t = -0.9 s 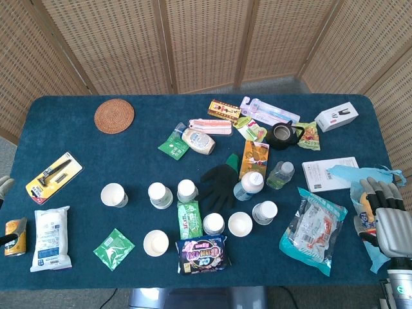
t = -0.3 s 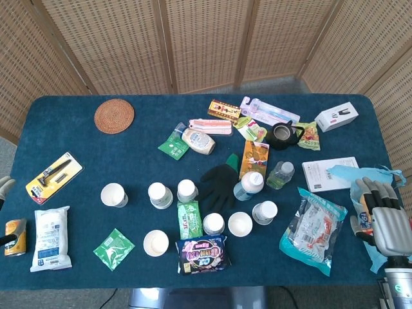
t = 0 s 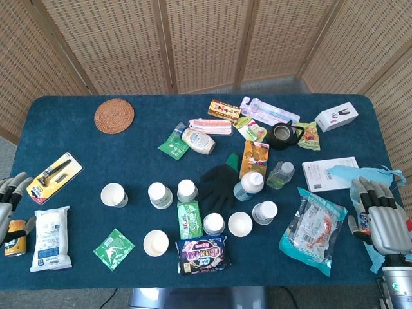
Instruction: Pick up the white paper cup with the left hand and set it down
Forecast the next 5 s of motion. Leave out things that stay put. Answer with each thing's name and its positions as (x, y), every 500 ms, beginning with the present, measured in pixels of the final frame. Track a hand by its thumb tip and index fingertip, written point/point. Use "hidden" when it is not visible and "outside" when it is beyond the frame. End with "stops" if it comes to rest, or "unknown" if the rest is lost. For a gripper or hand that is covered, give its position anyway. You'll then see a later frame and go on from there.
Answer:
white paper cup: (114, 195) (114, 195) (114, 195) (113, 195) (105, 193) (105, 191) (111, 194) (118, 197) stops
left robot hand: (33, 218)/(32, 179) (73, 218)/(83, 183) (104, 212)/(115, 180) (114, 208)/(124, 177) (106, 203)/(118, 178) (105, 202)/(120, 182) (114, 203)/(129, 185) (123, 201)/(142, 173) (101, 205)/(115, 174) (96, 210)/(109, 180) (99, 212)/(113, 184)
right robot hand: (350, 217)/(354, 180) (355, 220)/(359, 183) (362, 221)/(370, 185) (365, 222)/(373, 185) (365, 222)/(372, 185) (366, 222)/(373, 185) (367, 223)/(375, 186) (368, 224)/(375, 187) (363, 222)/(371, 186) stops

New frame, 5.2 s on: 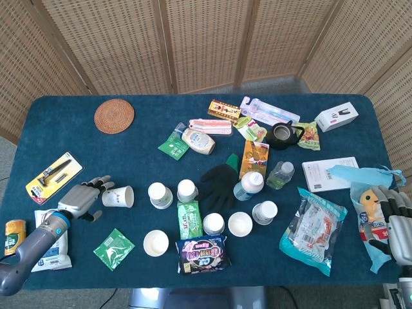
white paper cup: (118, 197) (118, 197) (119, 200) (116, 192) (106, 184) (103, 184) (114, 193) (119, 199) (121, 203) stops
left robot hand: (100, 212)/(114, 184) (102, 211)/(115, 185) (107, 208)/(115, 189) (105, 200)/(113, 181) (96, 191)/(106, 172) (94, 189)/(106, 173) (106, 196)/(120, 183) (111, 199)/(127, 181) (107, 199)/(125, 172) (75, 197)/(89, 162) (30, 203)/(27, 165)
right robot hand: (366, 224)/(373, 187) (366, 223)/(373, 187) (368, 223)/(376, 187) (371, 225)/(378, 189) (371, 224)/(378, 189) (370, 224)/(378, 189) (373, 226)/(381, 189) (375, 227)/(384, 191) (377, 227)/(386, 191) (379, 221)/(388, 184) (383, 214)/(392, 177)

